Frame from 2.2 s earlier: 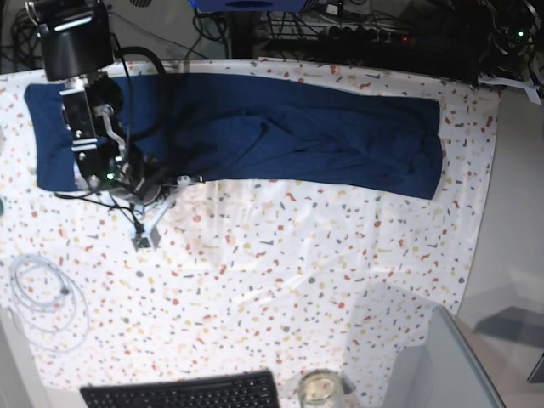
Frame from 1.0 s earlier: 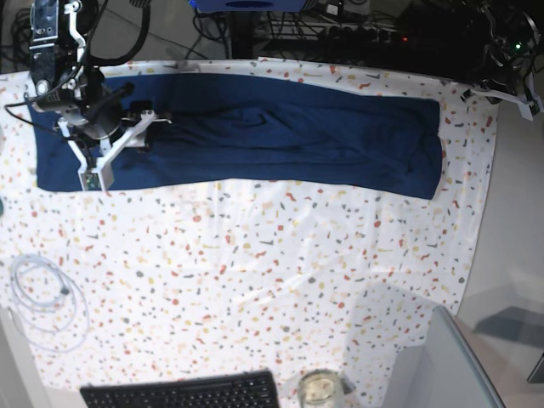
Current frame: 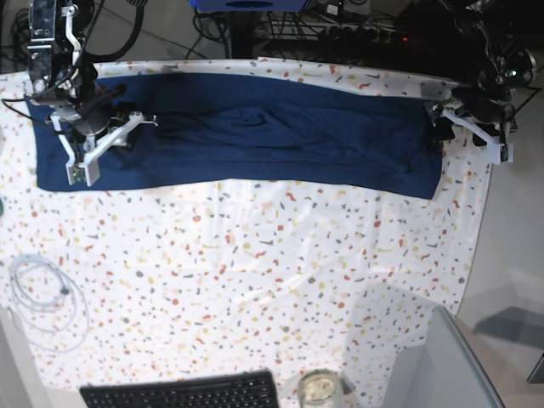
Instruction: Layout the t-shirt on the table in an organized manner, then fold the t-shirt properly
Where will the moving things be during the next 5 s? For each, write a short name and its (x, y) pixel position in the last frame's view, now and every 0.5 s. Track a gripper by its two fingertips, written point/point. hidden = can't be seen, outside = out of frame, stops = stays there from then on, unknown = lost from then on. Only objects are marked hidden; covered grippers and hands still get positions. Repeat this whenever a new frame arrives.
navy blue t-shirt: (236, 133) (236, 133) (235, 133) (234, 133) (235, 134) (205, 133) (190, 132) (184, 131) stops
robot's left gripper: (471, 145)/(428, 149) (433, 159)/(393, 162) (426, 150)/(385, 153) (401, 151)/(394, 152) (412, 168)/(408, 167) (342, 149)/(337, 147) (260, 148)/(255, 146) (233, 152)/(229, 150) (213, 149)/(209, 146) stops
robot's right gripper: (127, 152)/(113, 151) (132, 162)/(105, 159) (132, 160)/(105, 157) (131, 161)/(105, 159) (131, 161)/(105, 158) (130, 162)/(103, 159) (87, 166)/(62, 159) (83, 166)/(59, 159) (83, 166)/(59, 159) (83, 170)/(58, 163) (85, 165)/(61, 158)

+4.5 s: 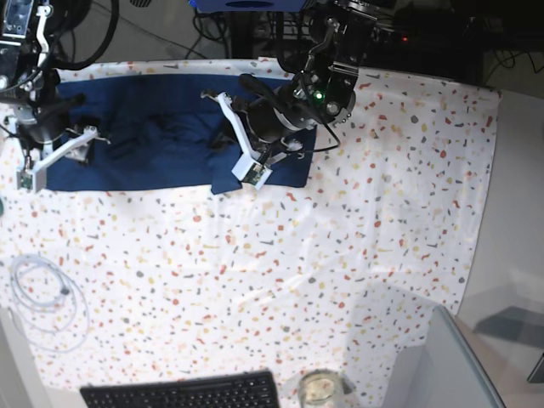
robot's left gripper: (214, 147)/(209, 144) (213, 146)/(209, 143) (213, 141)/(209, 139) (213, 141)/(209, 139) (208, 136)/(204, 133) (214, 143)/(210, 140) (215, 142)/(210, 139) (205, 147)/(178, 125) (157, 133)/(136, 103) (393, 160)/(392, 160) (471, 98)/(471, 99)
robot's right gripper: (83, 170)/(58, 163) (85, 165)/(61, 158) (86, 165)/(62, 158) (86, 165)/(62, 158) (86, 169)/(62, 161) (87, 170)/(63, 163) (88, 170)/(64, 162) (88, 170)/(64, 162) (88, 170)/(64, 162) (113, 166)/(87, 165) (197, 163)/(172, 175)

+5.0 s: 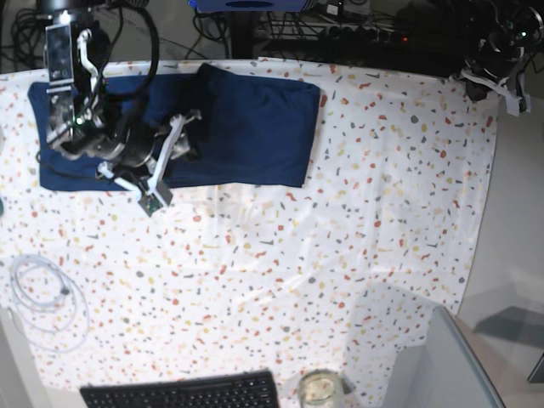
robot's left gripper: (471, 98)/(471, 99) (470, 96)/(470, 96) (470, 95)/(469, 95) (470, 96)/(469, 96) (451, 100)/(451, 100) (407, 121)/(407, 121) (349, 131)/(348, 131) (306, 136)/(305, 136) (290, 136)/(290, 136) stops
robot's right gripper: (197, 163)/(172, 175) (186, 168)/(183, 169) (183, 175)/(181, 176) (185, 169)/(177, 172) (95, 191)/(55, 185) (47, 155)/(26, 136) (64, 154)/(41, 137) (88, 151)/(65, 136) (85, 149)/(68, 138) (76, 146)/(68, 139) (78, 144)/(77, 143)

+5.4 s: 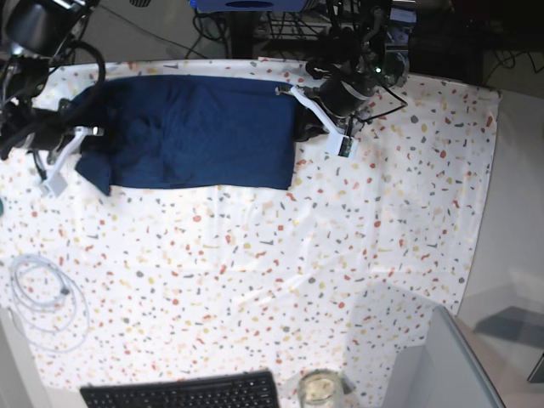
navy blue t-shirt: (189, 133) (204, 133) (219, 132) (224, 132) (218, 130) (220, 130) (221, 130) (224, 130) stops
robot's left gripper: (290, 135)/(290, 135) (290, 135)/(290, 135) (290, 135)/(290, 135) (290, 135)/(290, 134) (270, 124)/(269, 124) (285, 127)/(285, 127) (370, 108)/(370, 108) (425, 106)/(424, 106) (423, 107)/(423, 107) (422, 101)/(422, 101) (422, 102)/(421, 102)
robot's right gripper: (107, 146)/(105, 145) (154, 153)/(151, 154) (209, 141)/(207, 142) (228, 139)/(226, 139) (236, 144)/(233, 145) (230, 140)/(228, 141) (231, 137)/(229, 139) (241, 134)/(238, 135) (252, 135)/(249, 136) (263, 133)/(243, 144) (283, 135)/(263, 149)

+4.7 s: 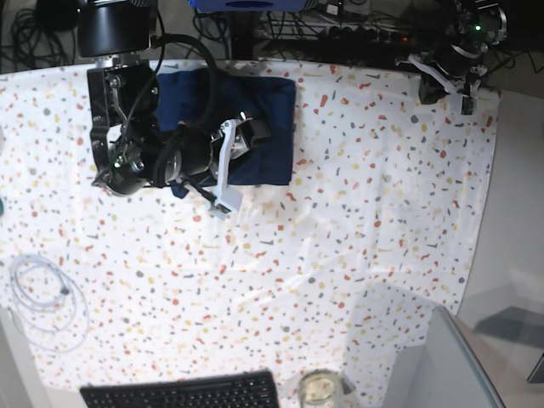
robot's right gripper: (266, 140)/(245, 151) (304, 139)/(286, 156) (220, 148)/(218, 150) (256, 161)/(254, 163) (310, 169)/(308, 171) (237, 124)/(197, 141) (229, 100)/(192, 114) (240, 85)/(211, 98) (260, 94)/(254, 97) (308, 83)/(303, 88) (308, 154)/(276, 181)

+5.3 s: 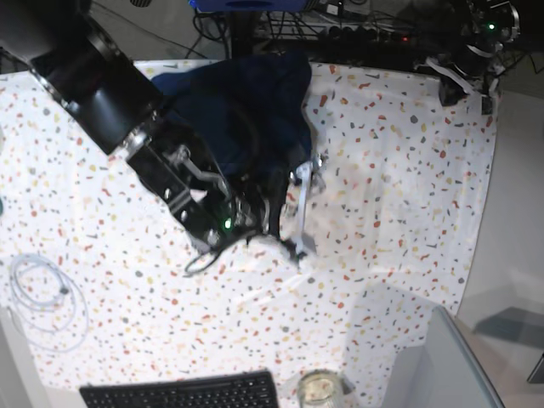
robot's right gripper: (311, 186)/(279, 205) (210, 174)/(209, 174) (180, 187)/(179, 187) (192, 203)/(157, 211) (196, 183)/(165, 190) (181, 184)/(171, 186) (178, 192)/(177, 192) (175, 207)/(174, 207) (187, 184)/(158, 189) (185, 183)/(159, 187) (200, 183)/(174, 187)

